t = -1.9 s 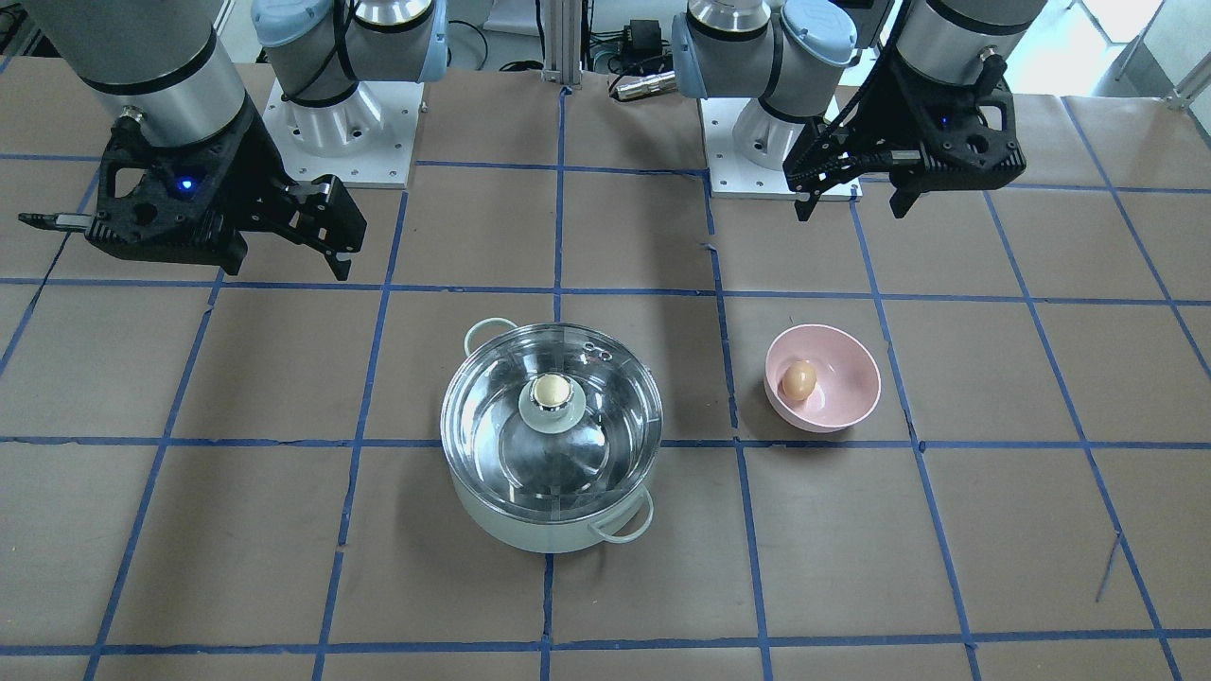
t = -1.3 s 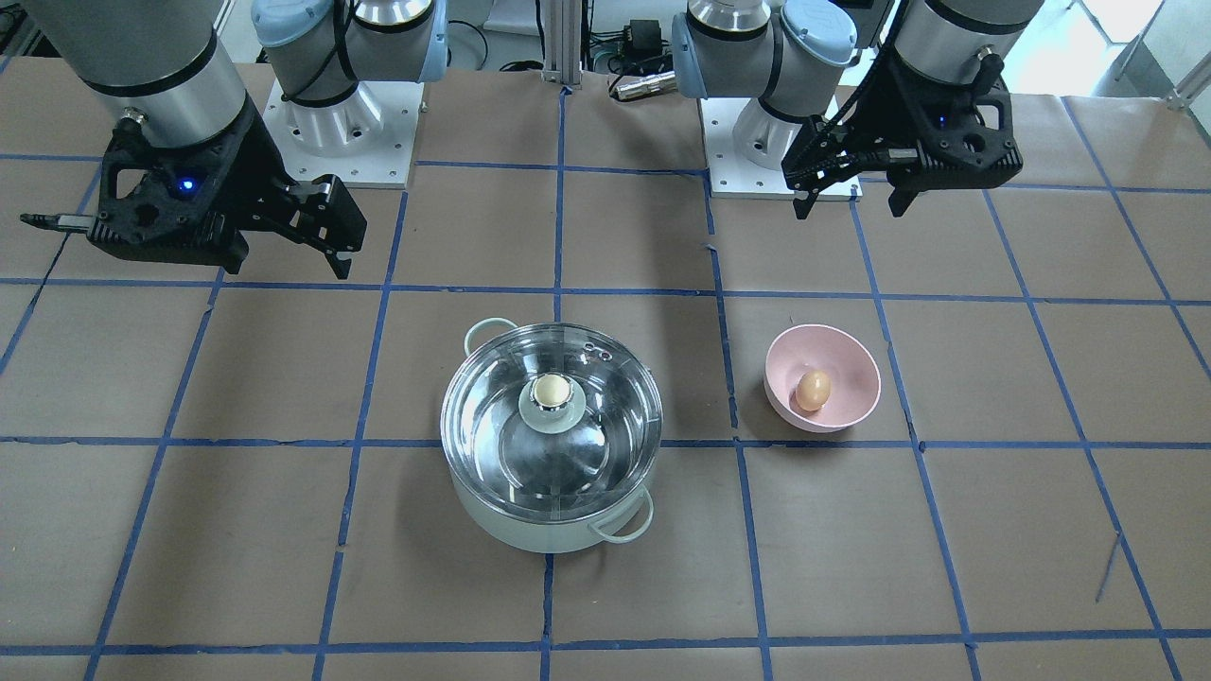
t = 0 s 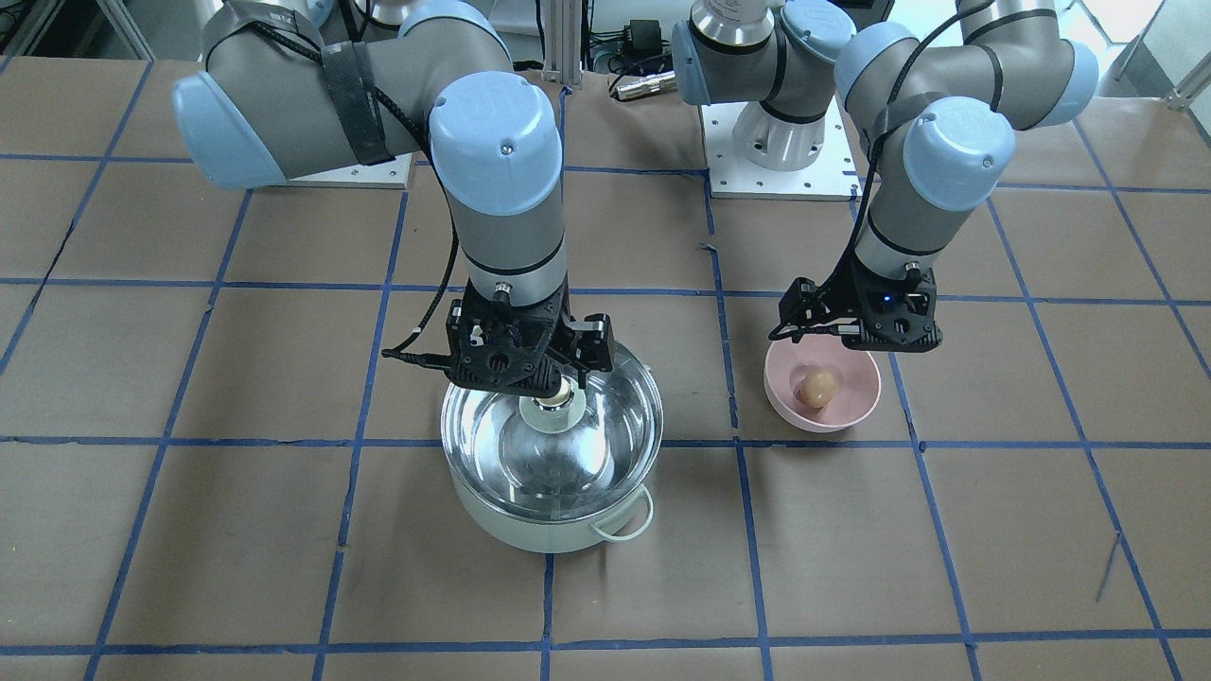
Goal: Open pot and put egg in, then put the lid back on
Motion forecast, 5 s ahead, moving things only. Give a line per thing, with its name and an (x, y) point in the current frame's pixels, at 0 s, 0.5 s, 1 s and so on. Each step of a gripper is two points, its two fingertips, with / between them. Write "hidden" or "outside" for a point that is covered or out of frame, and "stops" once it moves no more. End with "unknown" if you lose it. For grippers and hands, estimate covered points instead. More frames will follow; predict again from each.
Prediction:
glass pot lid: (551, 418) (551, 418) (551, 418) (551, 418) (551, 418) (514, 396) (474, 373) (381, 321) (331, 293) (297, 274) (298, 275)
robot's left gripper: (867, 339)/(796, 336) (869, 357)/(799, 351) (854, 374)/(788, 367) (851, 378)/(786, 371) (853, 379)/(789, 371) (856, 380)/(792, 372) (851, 383)/(789, 372) (846, 383)/(785, 371) (844, 385)/(787, 374) stops
robot's right gripper: (575, 381)/(493, 371) (585, 403)/(505, 398) (584, 407)/(508, 404) (577, 407)/(517, 406) (570, 406)/(527, 405) (562, 386)/(517, 385) (502, 360)/(453, 358) (400, 299)/(348, 300) (326, 255)/(273, 259) (316, 251)/(263, 255) (315, 251)/(262, 255)

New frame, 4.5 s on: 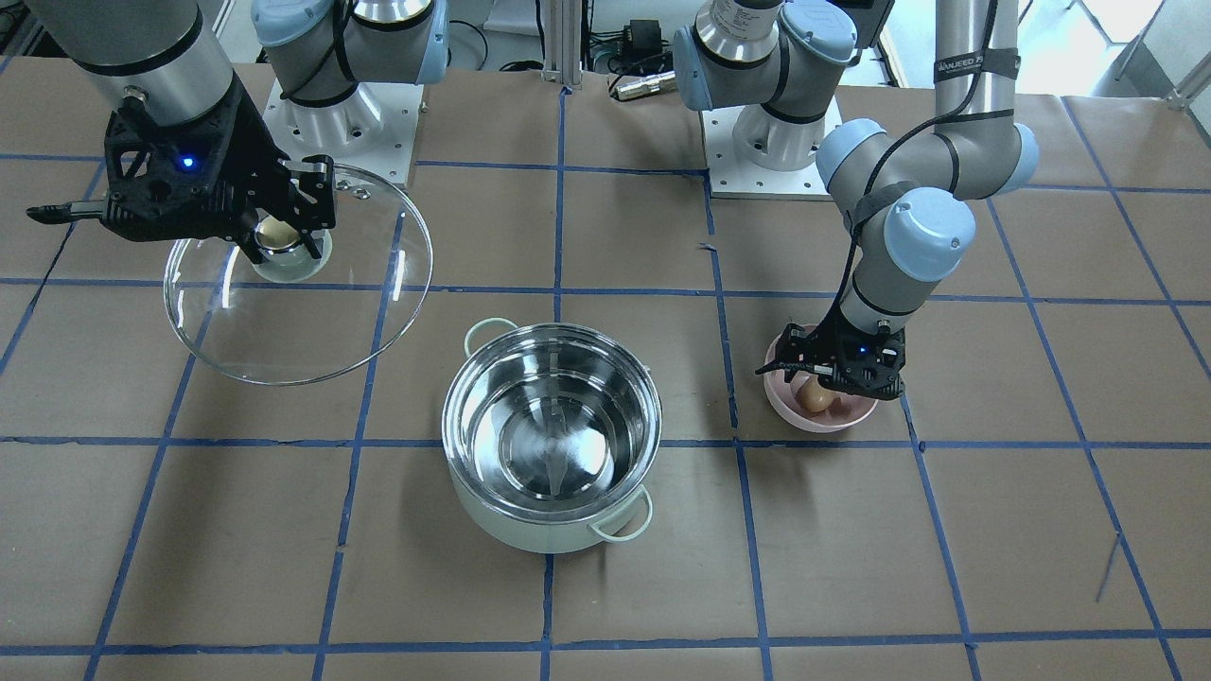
brown egg: (814, 395) (812, 394) (810, 393) (808, 391) (812, 391) (817, 390) (755, 394) (675, 400) (626, 413) (615, 435) (614, 442)
robot's left gripper: (845, 389)/(788, 378) (845, 393)/(788, 383) (834, 395)/(784, 385) (821, 396)/(789, 389) (828, 398)/(796, 392) (835, 392)/(801, 388) (797, 394)/(759, 389) (701, 401)/(660, 393) (635, 418)/(595, 409) (633, 439)/(595, 430) (617, 439)/(580, 429)

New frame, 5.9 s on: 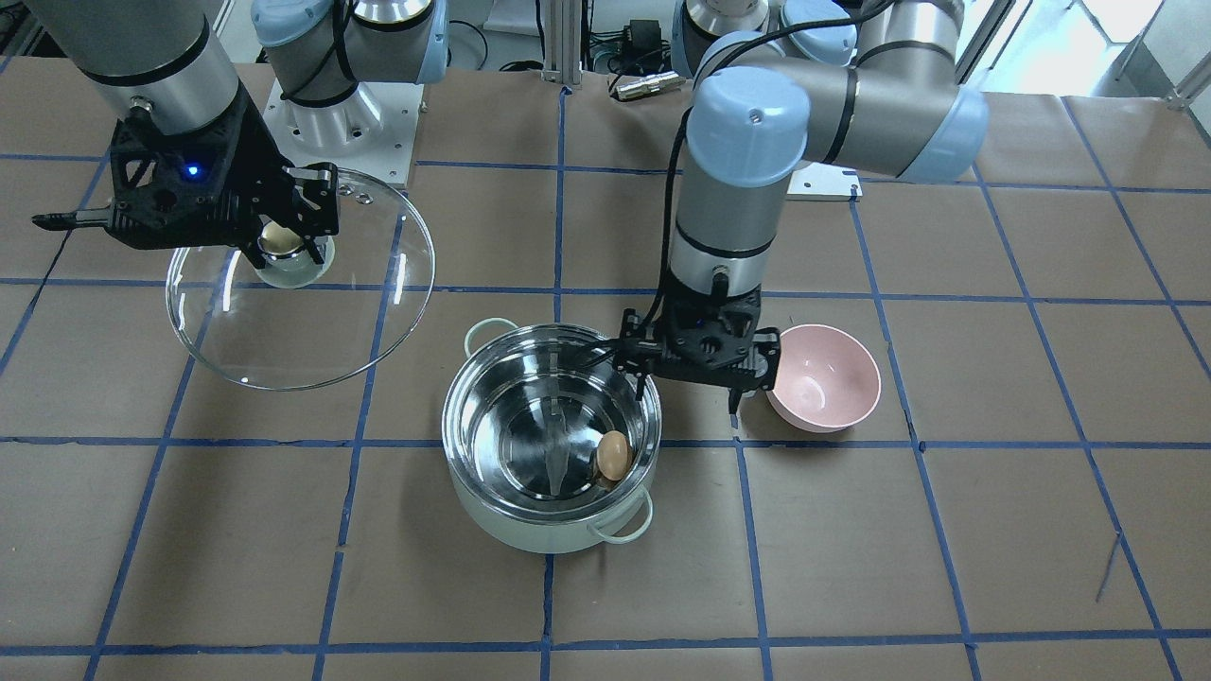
glass pot lid: (301, 280) (362, 321) (424, 362) (477, 385) (529, 407) (548, 416) stops
robot's left gripper: (728, 407)/(643, 396) (840, 292)/(750, 291) (889, 230)/(797, 233) (886, 244)/(795, 246) (894, 238)/(803, 241) stops
robot's right gripper: (319, 258)/(265, 261) (347, 296)/(293, 299) (443, 342)/(392, 343) (524, 386)/(477, 384) (567, 400)/(522, 397) (568, 399)/(523, 398) (570, 402)/(525, 401) stops

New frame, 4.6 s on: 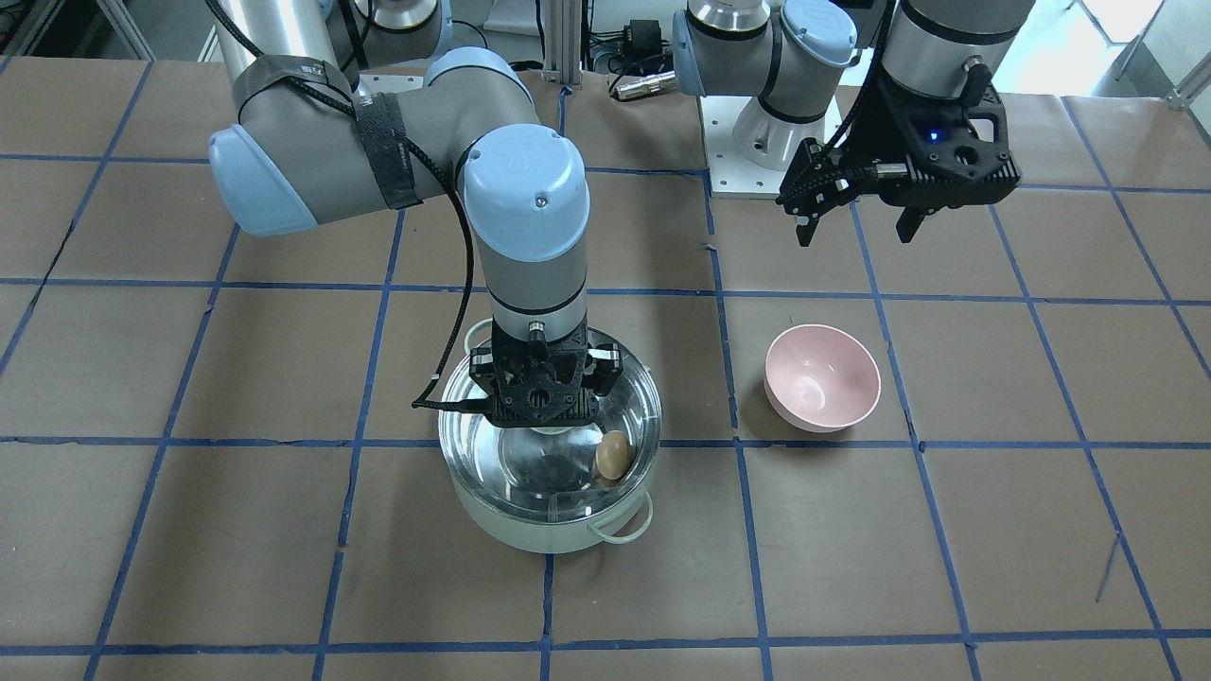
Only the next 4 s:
robot's right gripper: (571, 407)/(527, 408) (572, 406)/(528, 407) (573, 405)/(529, 406) (573, 405)/(528, 406) (584, 396)/(509, 397) (503, 337)/(411, 329) (348, 283)/(247, 272) (331, 270)/(231, 261) (335, 266)/(235, 259)

